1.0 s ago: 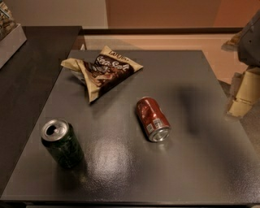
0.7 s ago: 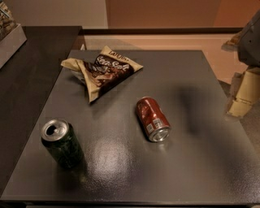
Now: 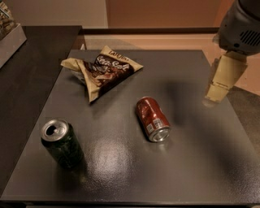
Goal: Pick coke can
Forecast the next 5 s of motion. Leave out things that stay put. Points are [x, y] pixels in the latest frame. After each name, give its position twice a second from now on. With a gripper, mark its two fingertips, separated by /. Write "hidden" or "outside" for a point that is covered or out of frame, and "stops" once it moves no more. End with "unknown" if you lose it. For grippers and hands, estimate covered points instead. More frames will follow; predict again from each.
robot gripper: [208, 105]/[214, 40] [181, 98]/[202, 43] [153, 96]/[187, 50] [133, 98]/[187, 65] [119, 102]/[181, 75] [112, 110]/[180, 89] [109, 115]/[180, 103] [113, 120]/[185, 112] [116, 122]/[189, 116] [119, 122]/[190, 114] [120, 123]/[188, 113]

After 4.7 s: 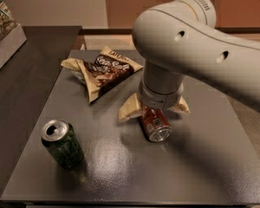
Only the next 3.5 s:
red coke can: [154, 119] [154, 119] [156, 117] [159, 113] [162, 109] [168, 91] [171, 72] [172, 59]
robot gripper: [120, 122]/[190, 113] [120, 124]/[188, 113] [127, 122]/[184, 111] [137, 118]/[180, 106] [147, 114]/[176, 102] [152, 96]/[180, 83] [155, 78]/[181, 63] [157, 67]/[182, 50]

